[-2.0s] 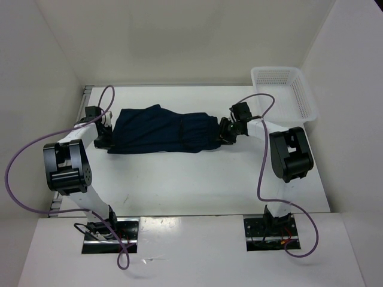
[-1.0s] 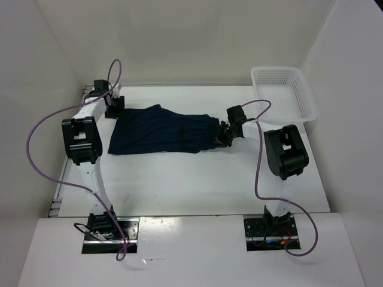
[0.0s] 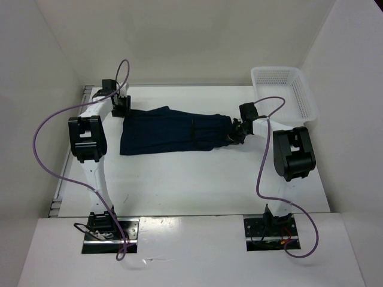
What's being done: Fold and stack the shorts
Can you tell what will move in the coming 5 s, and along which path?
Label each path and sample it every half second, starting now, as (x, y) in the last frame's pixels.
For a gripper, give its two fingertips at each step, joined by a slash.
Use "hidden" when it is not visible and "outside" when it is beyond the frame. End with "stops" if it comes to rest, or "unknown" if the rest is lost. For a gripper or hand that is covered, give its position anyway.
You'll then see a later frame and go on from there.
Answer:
navy blue shorts: (173, 132) (173, 132) (177, 132) (182, 133) (185, 133) (189, 132) (192, 131) (180, 137) stops
robot's left gripper: (125, 116)/(132, 116) (133, 108)/(140, 109) (133, 112)/(133, 112) (131, 112)/(137, 113) (123, 114)/(133, 115) (134, 127)/(144, 128) (153, 124)/(160, 125) (155, 121)/(160, 122) (139, 117)/(148, 118) (162, 107)/(171, 110) (165, 130)/(174, 134)
robot's right gripper: (225, 142)/(227, 143) (225, 142)/(227, 143) (229, 142)/(230, 143) (234, 142)/(236, 142) (237, 141)/(239, 142) (245, 134)/(247, 135) (213, 108)/(215, 108) (172, 135)/(174, 134) (154, 137)/(163, 133) (186, 129)/(199, 124) (196, 149)/(211, 145)

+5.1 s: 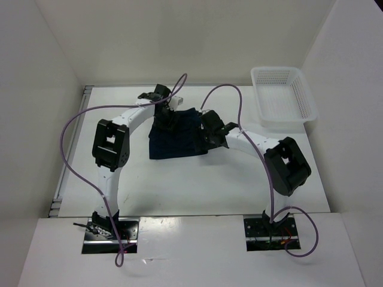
navy blue shorts: (178, 135) (178, 135) (175, 134) (176, 134) (176, 134) (176, 134) (171, 136) (166, 141) stops
robot's left gripper: (166, 131)/(175, 135) (168, 130)/(168, 130) (152, 129)/(155, 129) (145, 142)/(150, 142) (149, 111)/(159, 112) (160, 118)/(160, 118) (149, 121)/(149, 121) (143, 127)/(143, 127) (138, 128)/(144, 128) (132, 129)/(143, 128) (138, 144)/(146, 143)
robot's right gripper: (196, 149)/(211, 146) (198, 154)/(205, 153) (205, 149)/(205, 149) (202, 151)/(209, 150) (200, 144)/(211, 142) (200, 148)/(208, 147) (202, 146)/(202, 146) (192, 153)/(198, 151) (183, 145)/(195, 139) (186, 134)/(198, 133) (190, 135)/(202, 134)

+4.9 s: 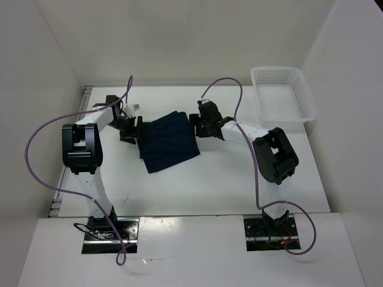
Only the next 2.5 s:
navy blue shorts: (168, 142) (169, 138) (175, 133) (176, 135) stops
robot's left gripper: (137, 143)/(147, 142) (145, 138)/(147, 137) (152, 126)/(155, 125) (147, 133)/(155, 132) (123, 117)/(137, 115) (97, 116)/(116, 114)
robot's right gripper: (189, 134)/(201, 134) (197, 126)/(209, 127) (209, 121)/(221, 122) (209, 118)/(222, 119) (215, 105)/(234, 107) (244, 101)/(263, 106)

